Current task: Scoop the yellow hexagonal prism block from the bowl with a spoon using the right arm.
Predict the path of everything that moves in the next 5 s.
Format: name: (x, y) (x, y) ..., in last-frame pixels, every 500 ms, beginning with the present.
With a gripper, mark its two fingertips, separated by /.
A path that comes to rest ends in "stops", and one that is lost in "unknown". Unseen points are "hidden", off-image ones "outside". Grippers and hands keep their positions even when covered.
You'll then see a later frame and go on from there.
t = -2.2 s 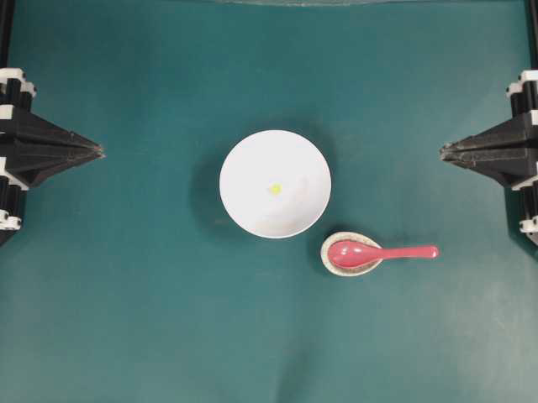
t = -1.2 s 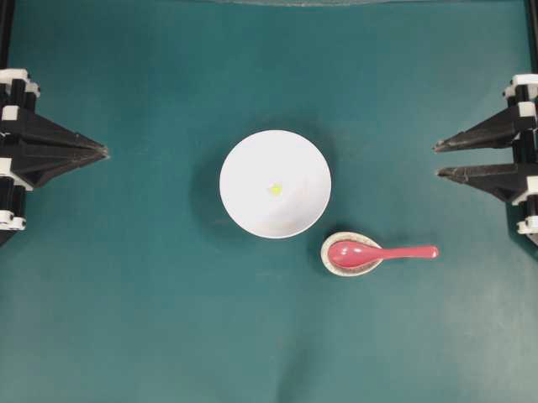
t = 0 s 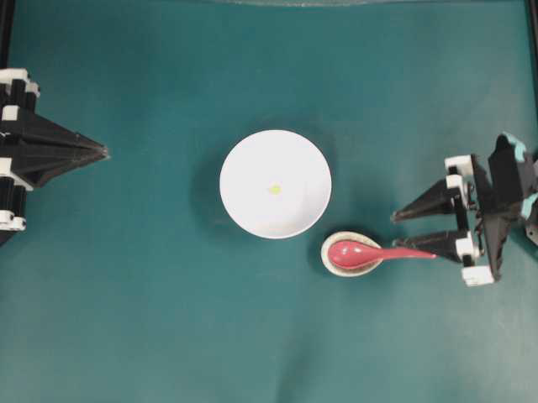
robot's right gripper: (404, 253)/(398, 207) (399, 273)/(394, 228) (397, 276)/(392, 233) (397, 276)/(392, 233) (396, 270)/(392, 238) (397, 269)/(393, 239) (397, 272)/(393, 235) stops

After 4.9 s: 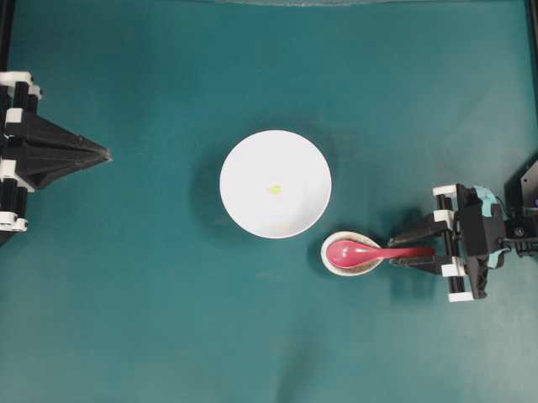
red spoon: (376, 253) (376, 253) (375, 252) (375, 243) (375, 219) (376, 195) (370, 185) (361, 183) (350, 180) (333, 174) (327, 177)
robot's right gripper: (400, 271)/(395, 233) (401, 270)/(395, 233) (399, 266)/(395, 236) (399, 265)/(395, 235) (399, 249)/(395, 217) (402, 211)/(399, 178) (405, 184)/(403, 151) (389, 190)/(388, 160) (369, 189)/(369, 159) (352, 179)/(351, 150) (344, 182)/(344, 154)

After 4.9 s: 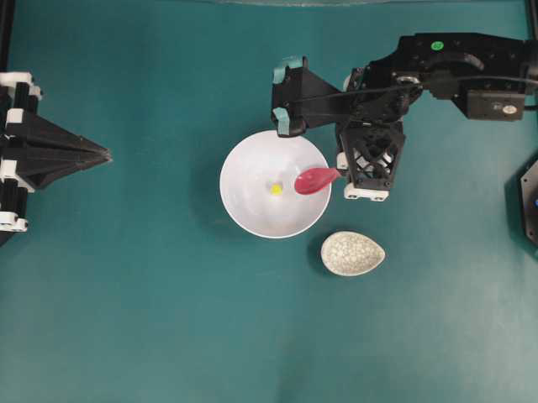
red spoon: (328, 176) (322, 182) (308, 183) (295, 183) (274, 176) (273, 172) (275, 174) (275, 174) (280, 171) (297, 165) (315, 158)
yellow hexagonal block: (276, 190) (276, 190) (268, 187) (260, 185) (242, 179) (241, 175) (243, 176) (240, 174) (244, 170) (261, 163) (279, 156)
robot's right gripper: (347, 182)/(347, 154) (338, 189)/(338, 161) (323, 192)/(323, 164) (307, 188)/(307, 160) (284, 179)/(287, 151) (287, 178)/(291, 150) (290, 182)/(294, 154) (293, 188)/(297, 159) (295, 181)/(299, 151) (312, 177)/(316, 147) (345, 173)/(347, 141)

